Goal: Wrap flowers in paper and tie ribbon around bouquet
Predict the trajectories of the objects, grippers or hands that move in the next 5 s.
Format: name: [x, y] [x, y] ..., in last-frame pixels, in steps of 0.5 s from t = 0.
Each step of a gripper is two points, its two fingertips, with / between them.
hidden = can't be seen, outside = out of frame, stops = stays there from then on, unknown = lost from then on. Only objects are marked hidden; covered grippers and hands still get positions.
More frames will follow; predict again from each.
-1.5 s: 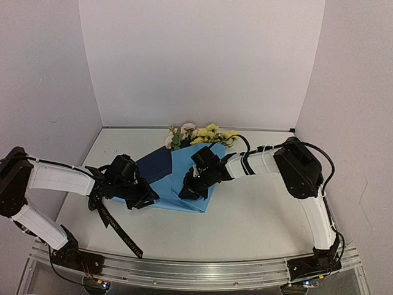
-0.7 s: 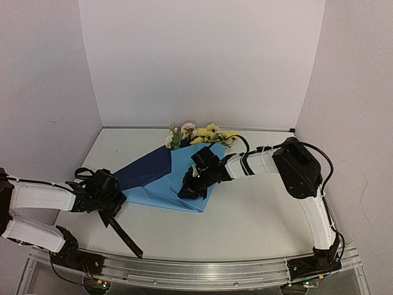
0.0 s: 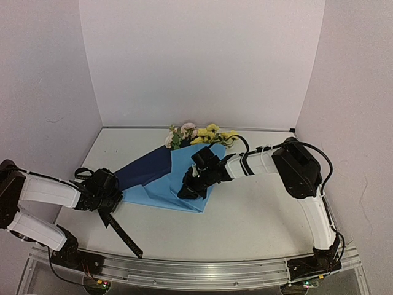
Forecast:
blue wrapping paper: [170, 178] [172, 175] [174, 171] [173, 172] [171, 175] stops
left gripper: [122, 195]/[120, 199] [128, 185]/[128, 189] [134, 174]/[136, 180] [131, 179]/[131, 184] [132, 183]/[130, 188] [154, 176]/[150, 182] [145, 185]/[140, 191] [122, 183]/[117, 188] [119, 185]/[113, 196] stops

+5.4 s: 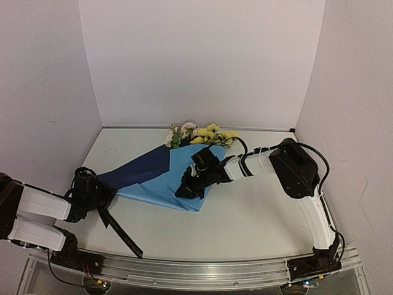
blue wrapping paper: [169, 176] [171, 173] [177, 171] [183, 169] [188, 167] [191, 167] [193, 169] [193, 171] [194, 169] [196, 168] [198, 169]
left gripper: [117, 190]/[115, 194] [119, 175]/[117, 178] [133, 157]/[132, 161] [151, 147]/[151, 150] [174, 147]/[173, 150] [188, 151]/[187, 154] [191, 158]/[189, 161] [191, 161]/[190, 163] [193, 157]/[193, 160] [199, 155]/[199, 158] [206, 159]/[205, 162]
right gripper: [176, 195]/[179, 197] [176, 195]/[179, 197] [176, 194]/[179, 197] [176, 194]/[179, 197] [176, 194]/[179, 197] [179, 195]/[182, 198] [185, 196]/[188, 198] [192, 195]/[195, 198] [192, 196]/[194, 199] [184, 196]/[187, 198] [184, 195]/[187, 197]

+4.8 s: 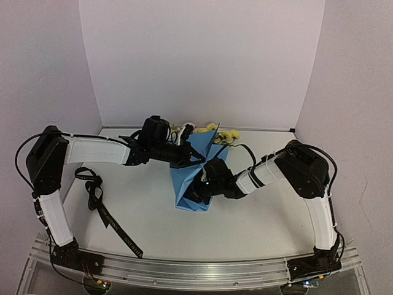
left gripper: [205, 159]/[204, 162] [208, 159]/[207, 162] [186, 153]/[185, 156] [175, 158]/[173, 162] [169, 167]/[165, 172] [176, 172]/[172, 176] [183, 172]/[179, 176] [186, 173]/[182, 177] [191, 174]/[187, 178] stops
right gripper: [184, 195]/[187, 198] [184, 194]/[187, 196] [183, 193]/[186, 195] [183, 191]/[186, 193] [183, 188]/[186, 191] [186, 188]/[188, 191] [195, 188]/[198, 191] [203, 184]/[210, 189] [208, 180]/[223, 189] [205, 176]/[221, 186] [197, 171]/[210, 180]

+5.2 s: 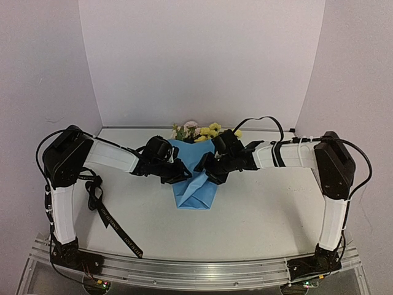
left gripper: [192, 175]/[187, 179] [195, 178]/[191, 182] [198, 181]/[195, 185] [199, 183]/[195, 186] [200, 184]/[196, 187] [202, 187]/[198, 190] [203, 190]/[200, 193] [204, 192]/[201, 195] [204, 196]/[200, 199] [204, 199]/[200, 202] [204, 201]/[200, 204]
right gripper: [195, 170]/[208, 179] [198, 171]/[213, 179] [201, 171]/[219, 179] [205, 175]/[219, 184] [205, 178]/[214, 185] [209, 178]/[216, 185] [213, 179]/[218, 184] [216, 181]/[219, 184] [215, 184]/[219, 187] [213, 187]/[220, 190] [212, 189]/[220, 193]

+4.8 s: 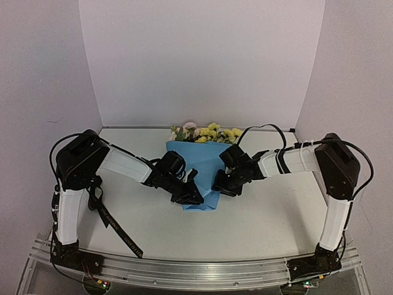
left gripper: [204, 201]/[200, 204] [204, 201]/[200, 204] [201, 199]/[197, 201] [196, 206]/[193, 208] [196, 206]/[193, 209] [196, 206]/[193, 209] [196, 203]/[193, 206] [194, 200]/[191, 203] [193, 199]/[191, 202] [192, 199]/[190, 202] [190, 191]/[187, 194]
right gripper: [212, 189]/[220, 192] [212, 191]/[220, 194] [213, 190]/[220, 194] [215, 188]/[222, 192] [206, 186]/[213, 189] [194, 186]/[201, 189] [196, 191]/[201, 194] [196, 192]/[202, 194] [197, 193]/[202, 196] stops

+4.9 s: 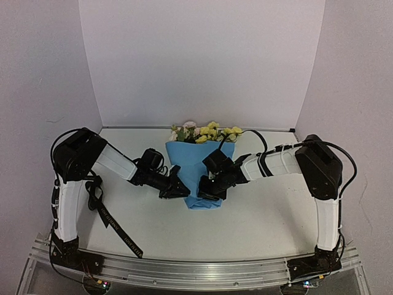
left gripper: [190, 192]/[188, 195] [184, 179]/[182, 183] [178, 169]/[176, 173] [174, 161]/[173, 165] [172, 155]/[170, 158] [165, 147]/[163, 151] [161, 142]/[158, 146] [162, 140]/[159, 144] [170, 149]/[167, 154] [169, 153]/[166, 158] [174, 163]/[171, 167]
right gripper: [198, 195]/[203, 198] [198, 195]/[203, 198] [198, 195]/[203, 198] [198, 195]/[203, 198] [197, 195]/[202, 198] [196, 195]/[201, 198] [200, 190]/[206, 193] [215, 168]/[225, 172] [221, 173]/[233, 178] [220, 169]/[229, 174] [219, 169]/[232, 177]

